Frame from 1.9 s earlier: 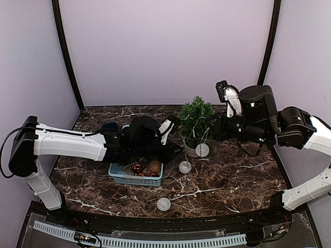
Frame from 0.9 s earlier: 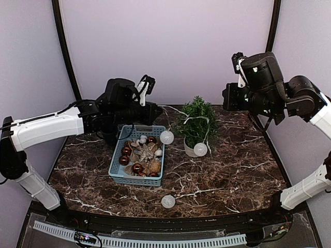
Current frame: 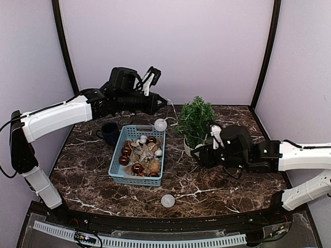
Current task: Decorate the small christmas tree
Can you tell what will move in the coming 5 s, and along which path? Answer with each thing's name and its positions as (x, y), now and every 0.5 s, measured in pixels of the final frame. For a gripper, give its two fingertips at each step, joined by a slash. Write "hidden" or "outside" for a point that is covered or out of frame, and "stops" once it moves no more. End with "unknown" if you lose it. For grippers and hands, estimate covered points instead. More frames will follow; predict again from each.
string lights with white balls: (177, 151) (178, 151) (179, 151) (179, 151) (179, 151) (180, 155) (180, 156) (188, 146) (197, 135) (202, 134) (205, 135)
robot's left gripper: (166, 103)/(166, 103) (166, 104)/(166, 104) (166, 105)/(167, 105) (166, 105)/(167, 105) (165, 106)/(166, 106) (161, 113)/(161, 113) (156, 118)/(157, 118) (157, 100)/(157, 100) (164, 97)/(165, 97) (171, 95)/(171, 95) (179, 97)/(179, 97)
robot's right gripper: (191, 152)/(202, 150) (206, 164)/(215, 165) (200, 160)/(209, 160) (195, 159)/(197, 159) (196, 158)/(196, 158) (205, 169)/(205, 169) (205, 176)/(206, 176) (233, 128)/(233, 128) (243, 105)/(244, 105) (247, 100)/(247, 100) (254, 105)/(255, 105)

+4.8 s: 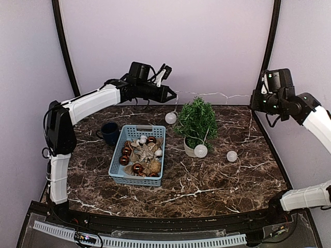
string lights with white balls: (204, 133) (207, 138) (208, 142) (208, 142) (210, 141) (210, 140) (208, 142) (205, 141) stops
robot's left gripper: (175, 96)/(175, 96) (180, 100)/(183, 101) (176, 97)/(183, 100) (184, 86)/(197, 96) (191, 99)/(202, 107) (194, 99)/(200, 103) (194, 99)/(199, 102) (190, 95)/(200, 103) (169, 90)/(183, 99) (193, 136)/(204, 149) (206, 133)/(216, 147)
robot's right gripper: (253, 100)/(253, 100) (259, 107)/(260, 107) (262, 112)/(262, 112) (262, 115)/(263, 115) (272, 113)/(273, 114) (273, 120)/(273, 120) (246, 141)/(247, 141) (228, 141)/(229, 141) (220, 141)/(220, 141) (216, 136)/(217, 136) (216, 135)/(216, 135)

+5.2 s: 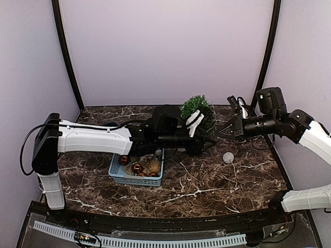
string lights with white balls: (206, 139) (206, 139) (206, 139) (206, 139) (206, 139) (206, 139) (207, 138) (213, 132) (219, 117) (222, 103) (221, 104)
robot's left gripper: (210, 136)/(215, 143) (205, 139)/(205, 139) (201, 137)/(206, 140) (191, 134)/(198, 138) (186, 136)/(194, 140) (184, 137)/(192, 141) (181, 135)/(189, 139) (176, 132)/(185, 137) (189, 109)/(202, 119) (219, 101)/(232, 112) (225, 114)/(235, 125)
robot's right gripper: (215, 134)/(216, 134) (223, 142)/(231, 145) (231, 157)/(241, 161) (233, 164)/(242, 167) (234, 159)/(243, 162) (238, 164)/(244, 166) (231, 167)/(237, 168) (237, 154)/(237, 154) (256, 93)/(256, 93) (247, 85)/(247, 85) (248, 82)/(248, 82)

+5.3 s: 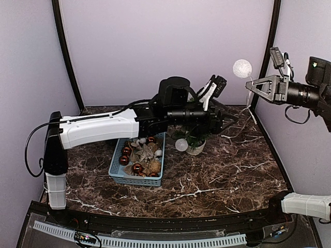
string lights with white balls: (220, 104) (221, 106) (217, 107) (205, 114) (195, 119) (194, 119) (193, 121) (193, 124) (195, 127) (196, 128) (197, 129)
robot's left gripper: (228, 110)/(238, 121) (234, 121)/(238, 125) (218, 114)/(218, 114) (173, 113)/(173, 114) (162, 108)/(163, 108) (171, 106)/(171, 106) (177, 103)/(177, 103) (180, 110)/(181, 110) (170, 107)/(177, 109) (153, 99)/(166, 103) (146, 113)/(159, 118)
robot's right gripper: (247, 85)/(247, 85) (248, 87)/(248, 87) (242, 93)/(242, 93) (224, 100)/(224, 100) (211, 102)/(211, 102) (213, 94)/(213, 94) (213, 91)/(213, 91) (219, 102)/(219, 102) (219, 107)/(219, 107) (216, 115)/(216, 115) (215, 115)/(226, 117)

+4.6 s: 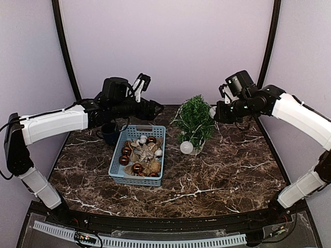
robot's left gripper: (150, 104)/(164, 108) (144, 114)/(157, 118) (142, 130)/(155, 134) (150, 150)/(163, 153) (147, 150)/(161, 152) (144, 150)/(158, 153) (153, 153)/(166, 160) (185, 159)/(195, 173) (190, 166)/(191, 167) (178, 151)/(178, 151) (175, 144)/(175, 144)
robot's right gripper: (215, 118)/(215, 118) (219, 116)/(232, 119) (221, 154)/(231, 155) (208, 167)/(215, 166) (192, 166)/(200, 164) (192, 162)/(192, 162) (195, 165)/(195, 165) (197, 163)/(197, 163) (195, 162)/(195, 162) (193, 169)/(201, 163) (182, 180)/(193, 170)

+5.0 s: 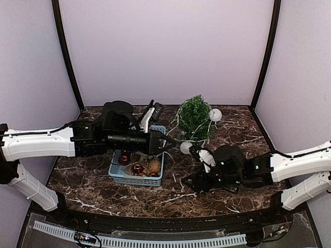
string lights with white balls: (194, 130) (194, 128) (193, 129) (193, 127) (196, 124) (199, 122) (200, 123) (201, 124) (198, 127) (195, 128) (194, 128)
robot's left gripper: (175, 144)/(175, 145) (176, 139)/(176, 139) (169, 132)/(169, 132) (171, 120)/(171, 120) (165, 111)/(171, 105) (164, 105)/(171, 101) (171, 110)/(178, 109) (179, 115)/(187, 114) (179, 114)/(186, 114) (173, 117)/(181, 119) (183, 128)/(189, 132)
robot's right gripper: (183, 181)/(194, 171) (175, 173)/(183, 165) (189, 152)/(189, 152) (199, 116)/(200, 116) (207, 89)/(207, 89) (216, 83)/(216, 83) (227, 94)/(228, 94) (231, 105)/(231, 105) (213, 123)/(213, 123) (194, 125)/(194, 125) (189, 119)/(189, 120)

